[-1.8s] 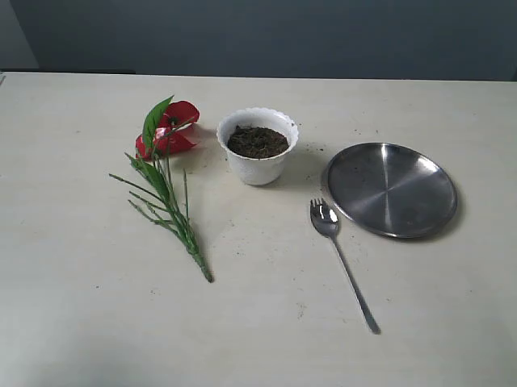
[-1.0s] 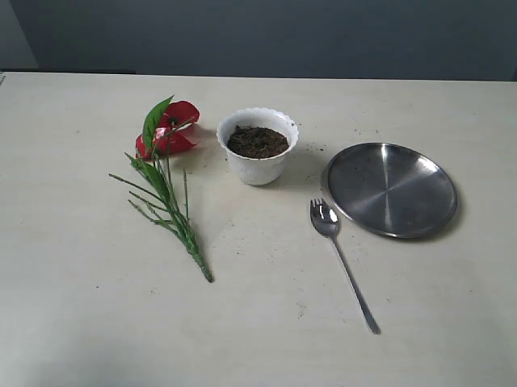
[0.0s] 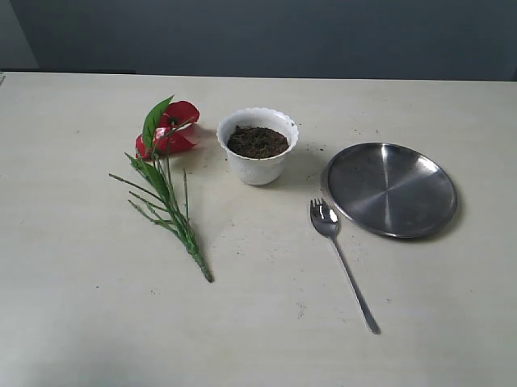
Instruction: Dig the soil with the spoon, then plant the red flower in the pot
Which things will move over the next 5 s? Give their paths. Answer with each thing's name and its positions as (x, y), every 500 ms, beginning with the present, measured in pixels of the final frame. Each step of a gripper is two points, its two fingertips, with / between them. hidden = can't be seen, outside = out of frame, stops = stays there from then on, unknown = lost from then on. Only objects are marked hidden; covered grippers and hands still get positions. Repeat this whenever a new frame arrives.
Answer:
black robot gripper: outside outside outside (436, 179)/(443, 178) (375, 248)/(381, 246) (351, 250)/(363, 246) (334, 249)/(350, 244) (329, 252)/(346, 246) (331, 253)/(346, 247) (330, 256)/(344, 251) (328, 258)/(344, 253)

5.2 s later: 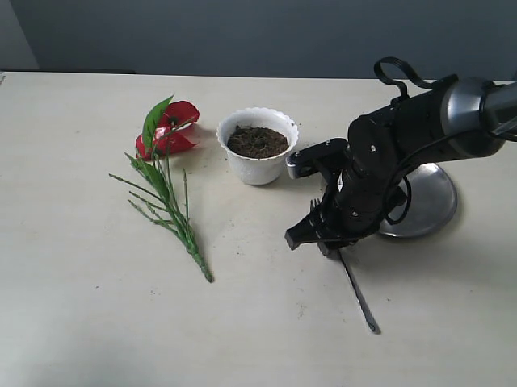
metal spork-style spoon: (343, 260) (343, 260) (343, 260) (343, 260) (342, 259) (341, 259) (343, 244) (346, 219) (358, 188) hidden hidden
black robot gripper: (327, 256)/(343, 252) (329, 253)/(343, 249) (329, 253)/(343, 249) (330, 256)/(343, 252) (330, 255)/(340, 252) (330, 254)/(338, 252) (333, 239)/(340, 236) (336, 213)/(343, 210) (356, 173)/(363, 169) (378, 110)/(379, 104) (387, 79)/(387, 72)

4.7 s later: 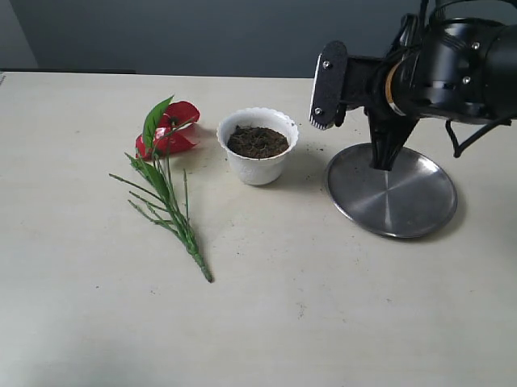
metal spork-style spoon: hidden hidden hidden (385, 46) (354, 56) (345, 43) (334, 32) (323, 36) (309, 43) (284, 56) (265, 70)
black robot gripper: (386, 85)/(386, 78) (387, 75)/(387, 68) (385, 65)/(382, 59) (376, 59)/(371, 53) (351, 69)/(345, 64) (346, 55)/(339, 53) (336, 46)/(328, 45) (324, 50)/(317, 50) (311, 56)/(303, 56) (286, 70)/(278, 70) (267, 87)/(260, 86)

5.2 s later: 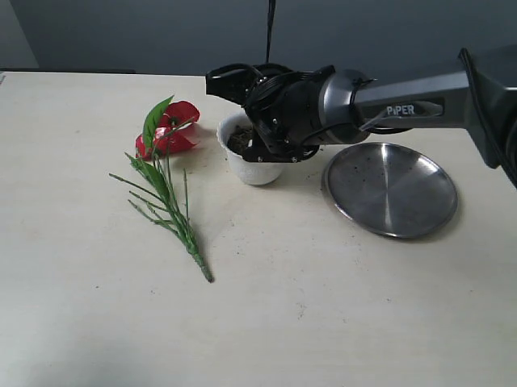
metal spork-style spoon: (266, 74) (259, 79) (257, 85) (257, 86) (257, 83) (257, 75) (258, 68) (259, 80) (260, 89) (261, 81) (259, 69)
black robot gripper: (268, 92)/(261, 91) (262, 98)/(254, 97) (259, 103)/(252, 102) (259, 104)/(252, 103) (260, 102)/(252, 101) (260, 94)/(253, 93) (261, 85)/(254, 85) (263, 98)/(255, 98) (264, 107)/(256, 107) (264, 99)/(257, 99) (263, 87)/(255, 87)

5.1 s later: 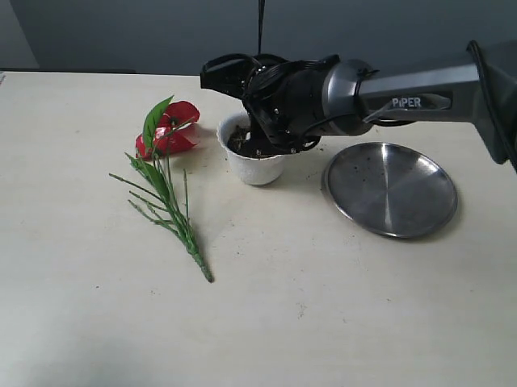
metal spork-style spoon: (258, 66) (258, 81) (261, 81) (263, 71) (259, 70) (257, 79) (259, 90) (263, 71) (283, 61) (295, 61) (311, 85)
black robot gripper: (262, 84)/(254, 84) (262, 98)/(254, 98) (264, 100)/(257, 100) (266, 90)/(258, 90) (262, 87)/(255, 87) (260, 97)/(253, 97) (263, 108)/(255, 108) (265, 89)/(258, 88) (276, 76)/(271, 71) (284, 70)/(280, 64) (297, 88)/(297, 81)

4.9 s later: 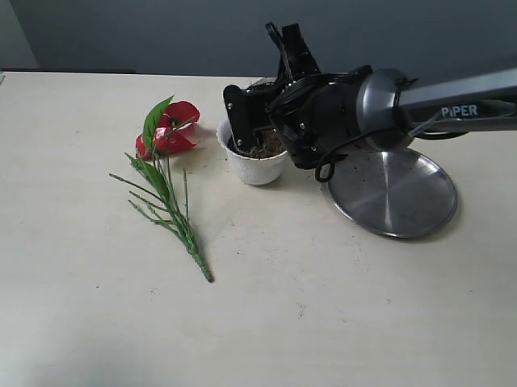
metal spork-style spoon: (311, 85) (311, 85) (311, 85) (309, 86) hidden hidden (285, 74) (336, 24) (412, 30) (436, 65) (426, 101)
black robot gripper: (297, 89)/(296, 81) (296, 87)/(297, 80) (295, 86)/(297, 79) (290, 89)/(292, 81) (279, 97)/(281, 90) (290, 103)/(295, 98) (281, 69)/(288, 66) outside (440, 19)/(448, 19) (431, 50)/(438, 49) (421, 95)/(428, 94)

